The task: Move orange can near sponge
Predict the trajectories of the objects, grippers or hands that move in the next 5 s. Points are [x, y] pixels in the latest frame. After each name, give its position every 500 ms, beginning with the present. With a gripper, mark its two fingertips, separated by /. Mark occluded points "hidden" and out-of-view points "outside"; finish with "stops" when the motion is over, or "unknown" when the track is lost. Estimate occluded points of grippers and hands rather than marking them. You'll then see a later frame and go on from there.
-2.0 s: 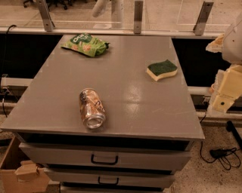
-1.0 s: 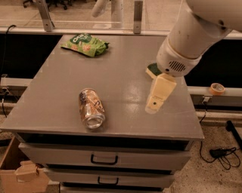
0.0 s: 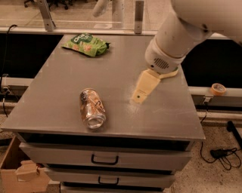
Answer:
orange soda can: [92, 108] [92, 108] [92, 108] [92, 108] [92, 108] [92, 108] [92, 108] [93, 108] [96, 106] [98, 104] [103, 102]
robot gripper: [134, 104]/[152, 52] [121, 96]/[148, 53] [107, 89]/[145, 53] [93, 90]/[136, 58] [78, 93]/[125, 68] [74, 101]/[119, 83] [75, 106]/[116, 90] [78, 106]/[106, 95] [81, 105]/[106, 94] [85, 104]/[107, 93] [90, 102]/[111, 92]

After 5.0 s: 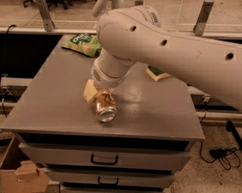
orange soda can: [103, 102] [108, 84] [110, 59] [114, 56] [124, 41] [128, 49] [131, 52] [140, 42] [154, 27] [159, 23] [164, 20]
robot gripper: [90, 102]/[111, 92] [94, 81]/[116, 71] [93, 55]/[117, 44] [98, 52]/[119, 42] [108, 37]/[124, 29] [114, 46]/[126, 38] [117, 51]/[127, 40] [127, 41]/[136, 30] [142, 26]/[149, 13] [149, 23]/[157, 10] [156, 20]/[164, 6]

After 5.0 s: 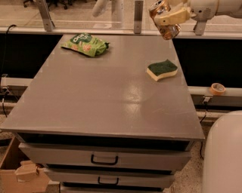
orange soda can: [164, 20] [172, 19] [190, 16] [181, 28] [172, 40] [173, 39] [178, 40] [181, 43] [183, 45] [181, 48] [175, 51]
green and yellow sponge: [162, 70] [162, 70] [162, 70] [162, 70] [162, 70] [162, 70] [162, 70] [162, 70] [162, 70] [162, 70] [157, 72]
robot gripper: [156, 20]/[164, 6] [163, 18]/[173, 5] [181, 11]/[194, 1] [173, 24]/[186, 11] [165, 37]/[179, 21] [167, 36]/[182, 21] [172, 37]/[186, 22] [175, 41]/[190, 26] [177, 42]/[192, 29] [175, 45]/[189, 32] [170, 47]/[185, 36]

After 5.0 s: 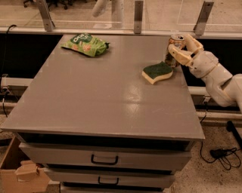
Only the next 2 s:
orange soda can: [175, 51] [171, 53] [171, 55] stops
green and yellow sponge: [157, 72] [154, 74] stops
robot gripper: [170, 47]/[185, 36] [166, 50]/[180, 37] [166, 52]/[179, 40] [165, 62]/[190, 38] [172, 63]/[206, 35]

